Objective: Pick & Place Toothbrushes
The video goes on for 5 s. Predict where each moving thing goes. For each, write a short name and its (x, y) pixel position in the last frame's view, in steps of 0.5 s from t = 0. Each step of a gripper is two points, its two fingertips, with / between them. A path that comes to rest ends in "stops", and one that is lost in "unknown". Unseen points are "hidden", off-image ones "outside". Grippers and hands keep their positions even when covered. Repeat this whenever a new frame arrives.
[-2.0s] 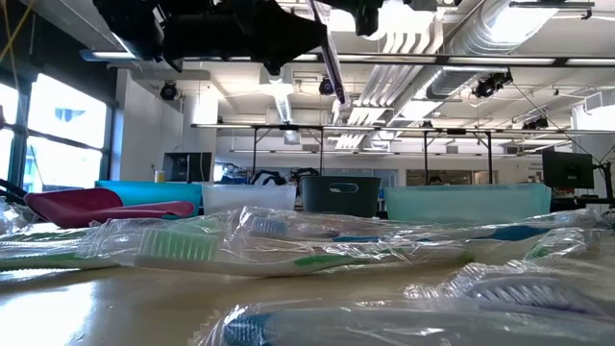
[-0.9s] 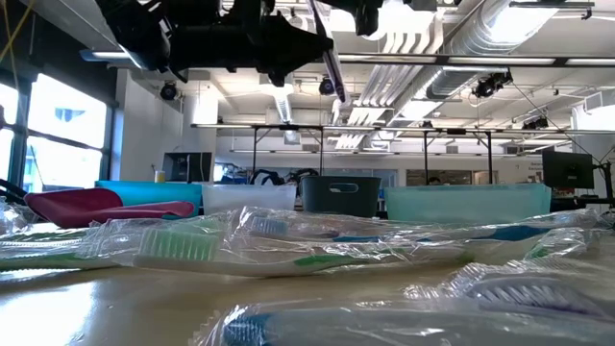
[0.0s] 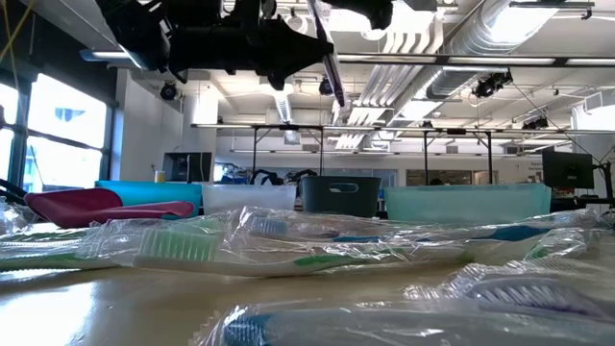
wrapped purple toothbrush: (325, 46) (295, 78) (266, 109) (241, 133) (239, 148) (238, 161) hidden hidden hidden hidden hidden
robot's left gripper: (333, 53)/(333, 52) (312, 73)/(312, 72) (266, 122)/(266, 122) (241, 135)/(241, 135) (234, 155)/(235, 155) (236, 170)/(236, 170) (239, 170)/(244, 171) (242, 169)/(248, 169) (250, 161)/(252, 161) (256, 154)/(257, 153) (249, 125)/(250, 124)
robot's right gripper: outside outside/(386, 4) (384, 19)/(382, 35) (365, 53)/(366, 64) (361, 50)/(361, 61) stops

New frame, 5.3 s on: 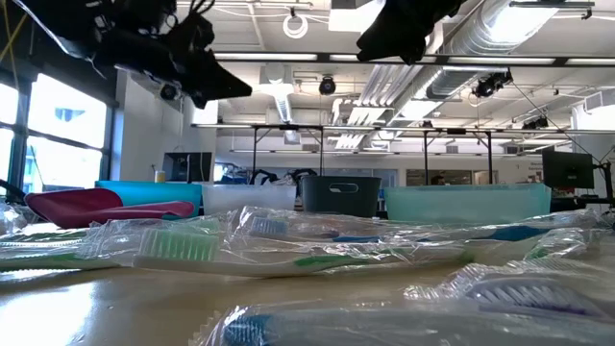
wrapped red toothbrush: (336, 227) (336, 227) (336, 227) (336, 227) (336, 227) (336, 227) (336, 227) (336, 227) (336, 228) (338, 216) (340, 187)
robot's left gripper: (251, 92)/(251, 90) (248, 68)/(247, 66) (248, 69)/(247, 67) (249, 70)/(248, 69) (249, 79)/(249, 78) (230, 68)/(230, 67) (225, 67)/(225, 66) (223, 73)/(222, 72) stops
robot's right gripper: (359, 47)/(359, 58) (359, 47)/(359, 58) (358, 47)/(359, 58) (333, 25)/(332, 35) (323, 83)/(322, 86) (329, 145)/(325, 147) (334, 205)/(329, 205) (334, 215)/(330, 213) (339, 231)/(336, 229) (341, 230)/(340, 230) (347, 195)/(347, 195)

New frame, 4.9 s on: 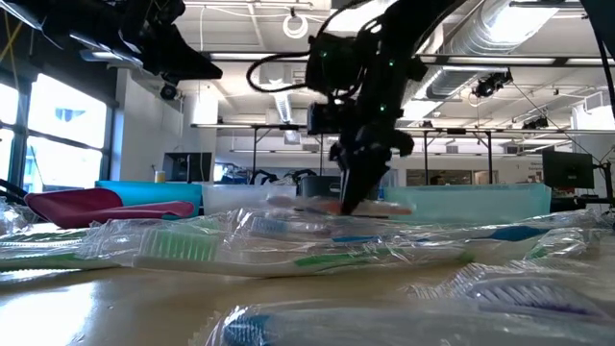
wrapped red toothbrush: (339, 207) (341, 111) (370, 49) (398, 42) (408, 74) (418, 107) (434, 144) (453, 174) (468, 189) hidden hidden
robot's right gripper: (347, 210)/(346, 210) (343, 115)/(343, 115) (370, 56)/(370, 56) (396, 50)/(396, 50) (399, 65)/(399, 65) (406, 95)/(406, 95) (440, 151)/(440, 150) (453, 177)/(454, 177) (474, 195)/(474, 194) stops

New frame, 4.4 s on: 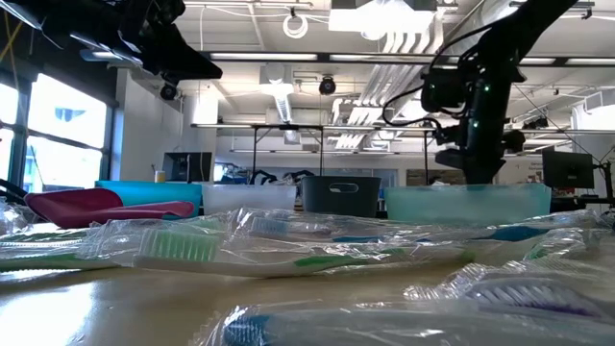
robot's right gripper: (476, 196)/(477, 196) (477, 197)/(478, 197) (473, 199)/(480, 197) (455, 168)/(458, 168) (412, 123)/(412, 124) (391, 105)/(392, 106) (384, 103)/(385, 104) (384, 103)/(385, 104) (381, 117)/(382, 118) (355, 96)/(355, 96) (336, 36)/(336, 36)

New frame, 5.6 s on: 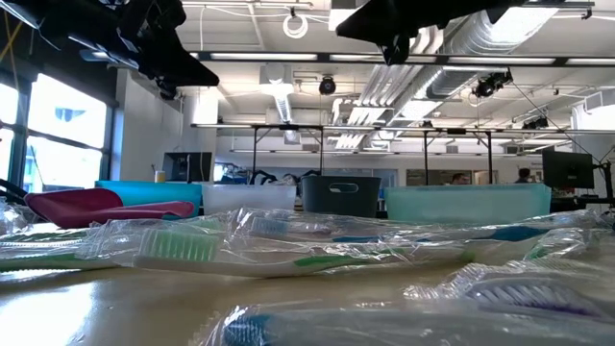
wrapped blue toothbrush: (356, 237) (356, 237) (356, 237) (356, 237) (356, 237) (356, 237) (359, 237) (364, 237) (364, 236) (360, 205) (353, 131)
robot's left gripper: (218, 83)/(218, 81) (218, 82)/(218, 81) (218, 82)/(218, 81) (218, 83)/(217, 81) (216, 85)/(216, 84) (213, 91)/(212, 90) (207, 100)/(206, 99) stops
robot's right gripper: (337, 31)/(337, 31) (328, 10)/(328, 10) (312, 32)/(312, 32) (359, 123)/(359, 123) (384, 146)/(384, 146) (395, 144)/(393, 148) (412, 211)/(407, 213) (420, 246)/(414, 243) (417, 245)/(415, 244) (419, 243)/(418, 243) (397, 160)/(397, 160)

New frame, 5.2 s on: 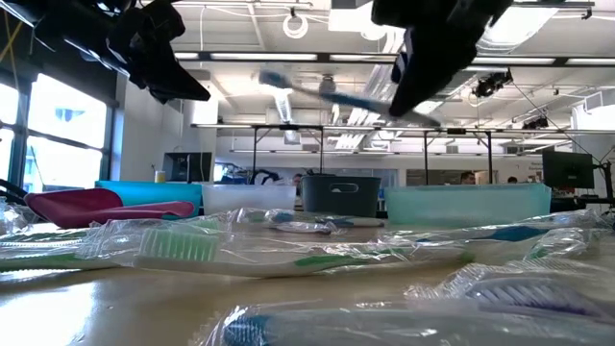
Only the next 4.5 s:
wrapped blue toothbrush: (350, 101) (365, 90) (379, 80) (366, 62) (335, 54) (316, 45) (308, 42) (307, 53) stops
robot's left gripper: (209, 98)/(208, 97) (223, 85)/(222, 84) (265, 113)/(266, 113) (272, 112)/(271, 111) (285, 67)/(285, 65) (296, 57)/(291, 45) (299, 43)/(292, 31) (306, 25)/(299, 12) (307, 41)/(302, 28) (306, 37)/(304, 33)
robot's right gripper: (393, 116)/(392, 116) (410, 65)/(409, 66) (413, 87)/(412, 88) (407, 91)/(407, 92) (358, 70)/(358, 70) (335, 63)/(335, 64) (333, 64)/(333, 64) (329, 76)/(330, 77) stops

